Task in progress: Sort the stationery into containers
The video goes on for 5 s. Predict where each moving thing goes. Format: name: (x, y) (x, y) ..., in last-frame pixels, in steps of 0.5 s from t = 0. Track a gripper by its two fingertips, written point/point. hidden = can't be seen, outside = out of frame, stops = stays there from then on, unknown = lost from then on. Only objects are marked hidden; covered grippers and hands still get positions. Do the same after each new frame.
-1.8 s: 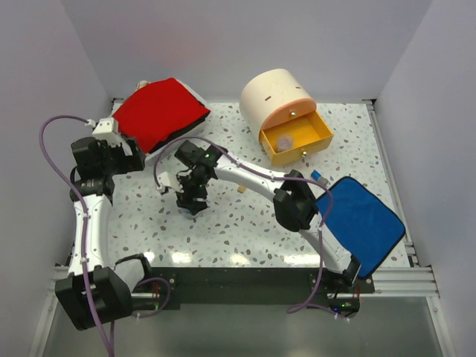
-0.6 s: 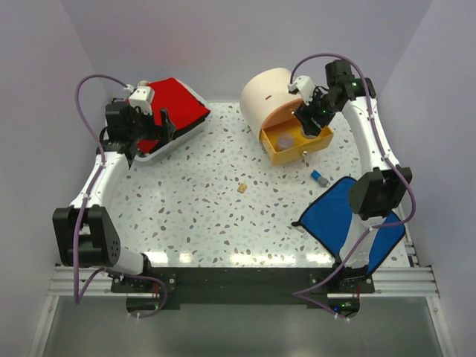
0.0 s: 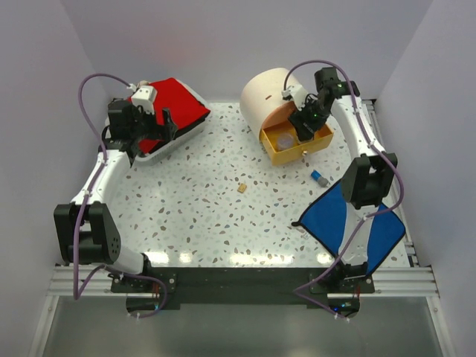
yellow drawer: (296, 139) (296, 139) (296, 139) (296, 138) (293, 134) (287, 127) (285, 126) (284, 125) stops
robot's left gripper: (154, 122)/(177, 126) (156, 123)/(179, 127) (158, 123)/(180, 128) (158, 123)/(180, 127) (157, 122)/(179, 128) (162, 125)/(184, 131) stops
robot's right gripper: (301, 138)/(310, 126) (300, 140)/(313, 126) (315, 121)/(317, 119) (314, 158)/(314, 158) (307, 139)/(307, 139) (295, 130)/(295, 130) (290, 128)/(290, 128) (276, 134)/(276, 134) (274, 135)/(274, 135) (277, 126)/(277, 126) (279, 125)/(279, 125)

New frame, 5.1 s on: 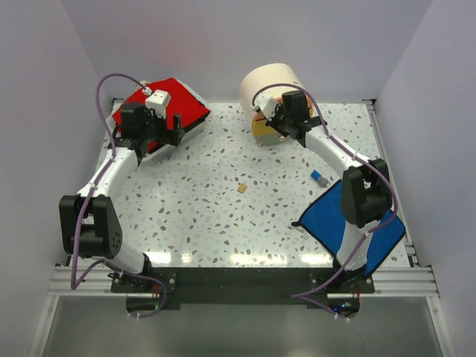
orange drawer: (280, 107) (280, 107) (280, 107) (280, 107) (280, 107) (281, 107) (284, 112) (288, 117) (290, 120) stops
robot's right gripper: (279, 123)/(279, 123) (279, 123)/(279, 123) (292, 104)/(315, 93) (281, 112)/(298, 107) (281, 108)/(295, 105) (284, 109)/(290, 107) (287, 114)/(289, 114) (294, 129)/(298, 128) (289, 136)/(305, 130) (319, 169)/(332, 156) (314, 176)/(325, 166)

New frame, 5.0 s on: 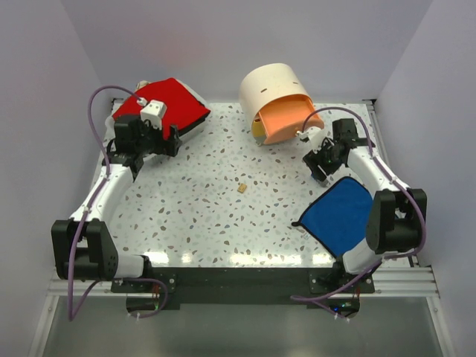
small blue-and-grey cylinder: (320, 178) (320, 178) (323, 167) (332, 140) (315, 117) (292, 111) hidden hidden hidden hidden hidden
robot's left gripper: (159, 135)/(181, 142) (155, 129)/(178, 137) (153, 125)/(176, 134) (158, 127)/(180, 135) (160, 133)/(182, 141) (158, 138)/(181, 145) (150, 143)/(173, 148) (148, 141)/(171, 146) (150, 140)/(172, 144) (150, 140)/(173, 145) (145, 145)/(168, 149)
robot's right gripper: (314, 176)/(325, 166) (317, 181)/(325, 173) (319, 181)/(321, 178) (337, 145)/(339, 139) (318, 119)/(320, 113) (297, 108)/(298, 102) (293, 110)/(293, 105) (292, 111)/(292, 100) (299, 95)/(302, 77) (261, 170)/(258, 159) (252, 197)/(247, 191)

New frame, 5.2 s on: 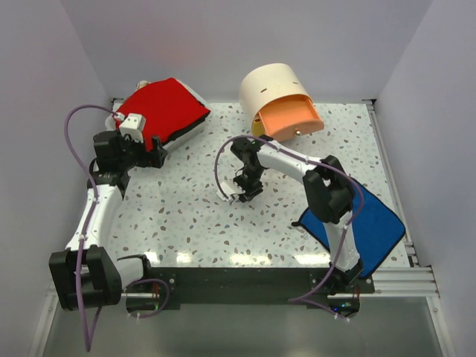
robot's left gripper: (143, 147)/(166, 151) (141, 148)/(164, 152) (142, 150)/(165, 153) (143, 149)/(166, 153) (143, 145)/(166, 148) (149, 131)/(171, 135) (150, 131)/(172, 135) (150, 131)/(172, 135) (156, 131)/(177, 136) stops
robot's right gripper: (249, 200)/(243, 195) (243, 192)/(237, 186) (243, 191)/(238, 187) (246, 192)/(242, 188) (238, 168)/(235, 164) (257, 101)/(256, 95) (281, 103)/(281, 98) (282, 116)/(281, 104) (296, 91)/(296, 91) (292, 139)/(292, 139) (286, 128)/(286, 128)

